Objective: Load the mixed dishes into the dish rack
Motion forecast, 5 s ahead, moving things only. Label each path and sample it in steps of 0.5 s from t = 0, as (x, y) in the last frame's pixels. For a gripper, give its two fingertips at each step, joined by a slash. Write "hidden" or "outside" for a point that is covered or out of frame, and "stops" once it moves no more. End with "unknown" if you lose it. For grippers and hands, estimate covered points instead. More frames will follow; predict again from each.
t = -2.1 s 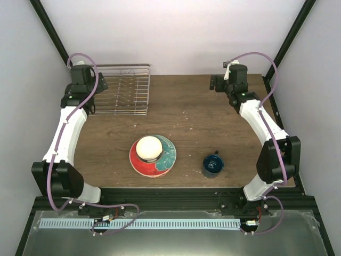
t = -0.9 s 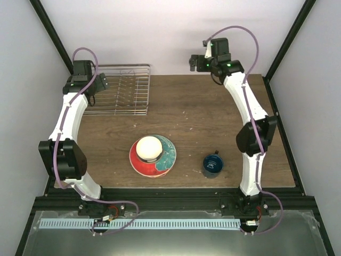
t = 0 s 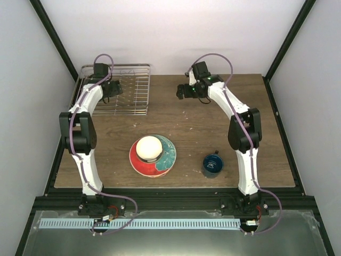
wire dish rack: (113, 91) (113, 91) (114, 91) (120, 91) (133, 93) (148, 97) (163, 101) (172, 103) (173, 102) (174, 103) (189, 107)
robot's left gripper: (101, 95)/(117, 89) (96, 92)/(112, 87) (97, 98)/(112, 93) (106, 97)/(121, 93) (119, 99)/(134, 95) (135, 104)/(150, 101) (151, 112)/(167, 111) (160, 111)/(176, 111) (160, 99)/(177, 99) (114, 83)/(132, 78) (107, 88)/(125, 83)
robot's right gripper: (177, 95)/(192, 94) (180, 94)/(196, 92) (181, 96)/(198, 94) (182, 96)/(199, 94) (185, 96)/(202, 94) (197, 86)/(215, 86) (200, 89)/(219, 89) (207, 102)/(225, 103) (209, 103)/(228, 104) (216, 108)/(234, 112) (232, 116)/(250, 122)

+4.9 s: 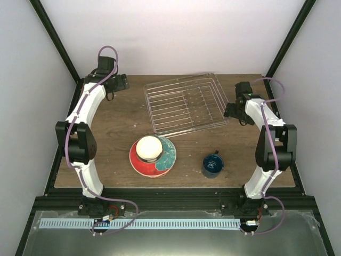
wire dish rack: (186, 106) (206, 112) (212, 115) (214, 117) stops
robot's left gripper: (107, 88)/(124, 83) (109, 90)/(126, 85) (109, 90)/(126, 85) (109, 86)/(126, 81) (110, 88)/(127, 83) (113, 90)/(130, 86) (112, 83)/(133, 81) (117, 114)/(137, 113) (124, 141)/(144, 142) (124, 146)/(144, 147) (127, 145)/(144, 147)
robot's right gripper: (230, 115)/(248, 121) (247, 129)/(265, 138) (253, 134)/(271, 144) (253, 139)/(270, 150) (254, 134)/(272, 146) (262, 95)/(281, 106) (233, 74)/(253, 78) (205, 79)/(223, 79) (204, 75)/(223, 74) (205, 80)/(224, 79) (207, 82)/(225, 82)

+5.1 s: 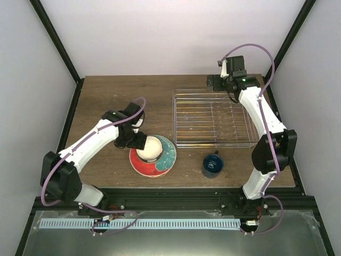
teal bowl with cream interior: (149, 148) (149, 147) (149, 140) (154, 120) (162, 99) (168, 98) (171, 102) (173, 102) (173, 101) (173, 102) (173, 103)
robot's left gripper: (129, 145)/(144, 147) (136, 145)/(138, 145) (138, 137)/(139, 137) (138, 119)/(139, 119) (153, 91)/(154, 92) (160, 93)/(161, 93) (163, 96)/(164, 96) (164, 94)/(165, 94) (165, 94)/(166, 94) stops
robot's right gripper: (207, 82)/(226, 82) (207, 82)/(225, 82) (206, 84)/(224, 84) (191, 92)/(204, 91) (185, 92)/(188, 92) (183, 96)/(187, 98) (182, 94)/(185, 96) (180, 96)/(183, 99) (176, 100)/(178, 103) stops

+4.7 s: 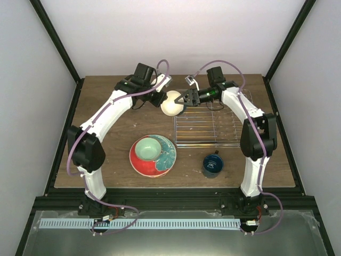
teal bowl with cream interior: (173, 103) (173, 103) (174, 103) (179, 99) (186, 100) (193, 104) (201, 108) (199, 110) stops
robot's left gripper: (165, 97)/(166, 98) (165, 97)/(166, 97) (162, 97)/(168, 101) (151, 88)/(162, 93) (135, 87)/(149, 91) (135, 90)/(148, 93) (134, 90)/(148, 93) (134, 89)/(148, 93) (134, 89)/(148, 93) (133, 98)/(147, 101) (133, 101)/(147, 105)
robot's right gripper: (175, 102)/(177, 103) (176, 103)/(179, 104) (177, 102)/(179, 103) (179, 98)/(184, 98) (184, 99)/(195, 95) (201, 105)/(213, 99) (203, 109)/(214, 103) (195, 112)/(210, 103) (191, 116)/(206, 106) (195, 116)/(212, 109) (203, 120)/(220, 114)

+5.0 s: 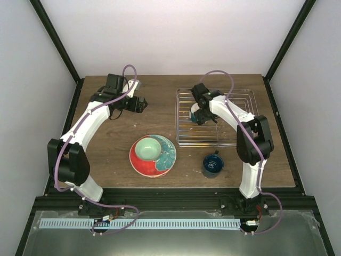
teal bowl with cream interior: (199, 113) (198, 108) stops
light green bowl: (148, 149) (148, 149) (148, 149) (148, 149) (148, 149) (151, 150) (153, 151) (160, 126) (167, 106) (170, 103) (172, 103)
robot's left gripper: (133, 101)/(147, 105) (132, 101)/(146, 105) (139, 118)/(154, 124) (129, 141)/(145, 145) (130, 151)/(145, 154) (138, 151)/(143, 152) (144, 151)/(145, 151) (153, 126)/(154, 126) (165, 105)/(165, 105) (167, 102)/(167, 101) (169, 103)/(169, 103)
robot's right gripper: (203, 120)/(220, 114) (200, 114)/(217, 107) (195, 115)/(212, 108) (185, 94)/(203, 89) (186, 97)/(204, 92) (189, 98)/(207, 94) (188, 96)/(205, 93) (194, 98)/(202, 100) (191, 106)/(191, 110) (191, 103)/(188, 108) (181, 99)/(178, 104)

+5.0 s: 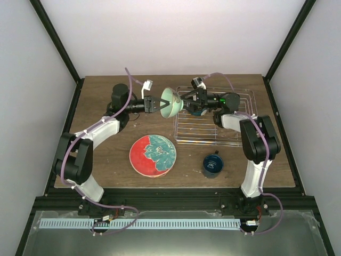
light green bowl: (172, 103) (171, 100) (171, 98) (171, 98) (171, 97) (171, 95) (171, 93) (170, 92) (170, 92) (170, 93) (169, 95)
robot's left gripper: (169, 103)/(169, 103) (169, 100)/(169, 99) (168, 99)/(168, 99) (168, 97)/(169, 97) (169, 97)/(169, 97) (168, 94)/(168, 94) stops
robot's right gripper: (181, 99)/(178, 104) (182, 98)/(178, 105) (180, 97)/(177, 104) (179, 92)/(175, 101) stops

